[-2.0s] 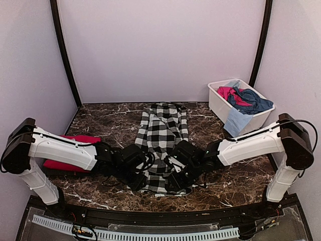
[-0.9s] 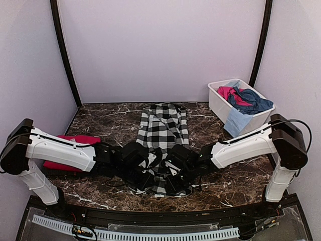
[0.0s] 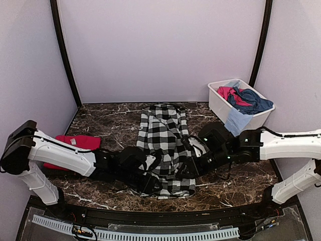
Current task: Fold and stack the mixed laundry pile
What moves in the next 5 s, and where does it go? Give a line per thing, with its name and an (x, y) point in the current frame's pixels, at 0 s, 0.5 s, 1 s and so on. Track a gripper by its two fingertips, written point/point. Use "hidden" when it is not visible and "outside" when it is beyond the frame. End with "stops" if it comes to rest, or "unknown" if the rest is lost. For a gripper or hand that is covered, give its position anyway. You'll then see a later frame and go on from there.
black and white plaid shirt: (164, 151) (164, 151) (163, 152) (163, 152) (163, 150) (164, 145) (164, 139) (165, 135) (166, 131) (166, 128) (167, 127)
robot's left gripper: (153, 183)/(162, 188) (122, 181)/(133, 182) (128, 189)/(138, 188) (139, 192)/(142, 192) (140, 192)/(140, 192) (140, 181)/(140, 181) (146, 137)/(146, 137) (147, 135)/(147, 135) (150, 126)/(150, 126) (151, 129)/(154, 127) (141, 105)/(150, 101)
robot's right gripper: (178, 174)/(185, 172) (195, 185)/(202, 185) (188, 188)/(194, 189) (187, 190)/(189, 191) (189, 192)/(190, 192) (189, 176)/(190, 176) (187, 135)/(187, 135) (183, 132)/(184, 132) (188, 123)/(188, 123) (185, 126)/(190, 128) (189, 102)/(197, 104)

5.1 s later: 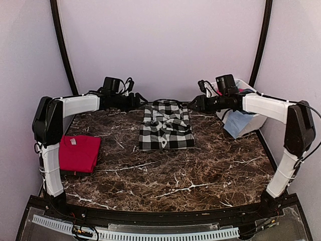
black and white plaid shirt: (167, 127) (167, 127) (167, 127) (167, 127) (166, 129) (166, 143) (165, 157) (165, 155) (165, 153) stops
robot's left gripper: (139, 107)/(148, 103) (138, 119)/(146, 115) (139, 119)/(147, 116) (155, 132)/(160, 130) (158, 132)/(162, 131) (155, 151)/(159, 151) (144, 158)/(150, 157) (149, 166)/(154, 166) (144, 158)/(152, 158) (154, 177)/(161, 177) (164, 183)/(172, 180)
robot's right gripper: (187, 108)/(193, 109) (172, 137)/(176, 137) (172, 115)/(175, 116) (177, 117)/(183, 118) (174, 131)/(178, 131) (176, 150)/(181, 151) (178, 152)/(183, 152) (165, 163)/(169, 164) (169, 149)/(175, 149) (180, 163)/(185, 165) (176, 167)/(180, 171)

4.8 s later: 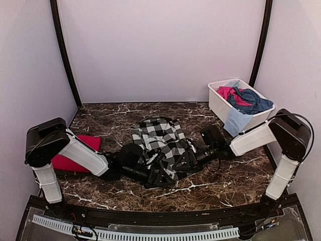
black and white plaid shirt: (164, 152) (165, 152) (166, 152) (166, 152) (166, 152) (166, 152) (166, 152) (167, 152) (167, 149) (166, 147) (162, 168)
robot's left gripper: (165, 184)/(174, 183) (153, 181)/(160, 177) (136, 171)/(143, 168) (135, 189)/(142, 187) (143, 188)/(145, 187) (137, 187)/(139, 186) (142, 185)/(146, 184) (138, 183)/(139, 183) (137, 150)/(137, 150) (142, 153)/(142, 153) (136, 174)/(137, 174)
robot's right gripper: (173, 168)/(178, 171) (174, 169)/(179, 173) (195, 160)/(201, 162) (200, 173)/(204, 175) (198, 174)/(198, 174) (199, 171)/(199, 171) (198, 174)/(199, 174) (201, 178)/(201, 178) (200, 147)/(200, 147) (190, 149)/(190, 149) (186, 174)/(186, 174)

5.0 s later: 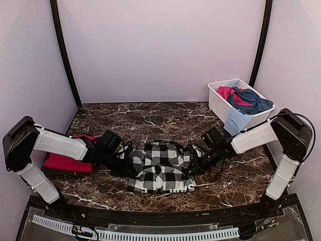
black and white plaid shirt: (162, 168) (162, 169) (162, 169) (162, 169) (162, 169) (162, 164) (161, 162) (163, 168) (165, 175) (164, 169) (162, 165)
robot's left gripper: (136, 174)/(137, 174) (124, 145)/(139, 147) (151, 151)/(153, 160) (157, 162)/(158, 171) (159, 169)/(159, 171) (160, 153)/(160, 154) (156, 145)/(156, 146) (159, 158)/(159, 159) (162, 167)/(162, 168) (162, 153)/(162, 154) (162, 145)/(162, 145)
robot's right gripper: (186, 174)/(186, 174) (191, 149)/(202, 150) (169, 127)/(174, 127) (157, 142)/(161, 143) (157, 147)/(159, 148) (156, 149)/(158, 149) (157, 148)/(159, 148) (161, 129)/(165, 129) (163, 144)/(163, 144) (163, 153)/(163, 153) (163, 153)/(163, 153)

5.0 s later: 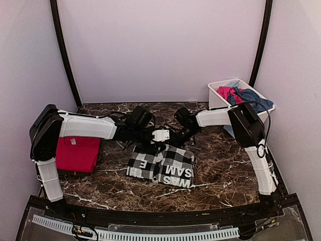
black and white plaid shirt: (161, 165) (162, 164) (162, 164) (162, 164) (162, 164) (162, 163) (164, 162) (167, 156) (167, 154) (164, 156) (164, 156)
robot's left gripper: (162, 145)/(162, 146) (165, 140)/(165, 140) (163, 133)/(164, 142) (134, 126)/(142, 130) (133, 138)/(140, 139) (140, 138)/(145, 138) (144, 140)/(145, 140) (145, 131)/(145, 131) (145, 139)/(145, 139) (122, 124)/(137, 122) (133, 117)/(144, 115)
robot's right gripper: (163, 153)/(163, 153) (163, 153)/(164, 153) (182, 120)/(188, 120) (191, 148)/(197, 149) (189, 154)/(192, 154) (192, 151)/(192, 151) (194, 151)/(194, 151) (197, 144)/(197, 144) (194, 144)/(194, 144) (191, 130)/(206, 127) (183, 120)/(194, 121)

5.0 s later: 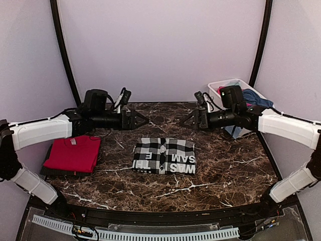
robot's left gripper: (137, 123)/(148, 121) (154, 159)/(163, 153) (147, 163)/(156, 158) (158, 137)/(167, 132) (143, 143)/(153, 137) (156, 129)/(168, 140) (180, 162)/(184, 172) (184, 165)/(185, 168) (187, 164)/(187, 165) stops
robot's right gripper: (180, 124)/(191, 126) (166, 151)/(176, 158) (177, 155)/(186, 162) (168, 133)/(176, 139) (170, 136)/(180, 142) (183, 126)/(192, 130) (197, 145)/(207, 150) (197, 147)/(207, 154) (187, 150)/(198, 159) (182, 152)/(189, 160) (179, 153)/(183, 160)

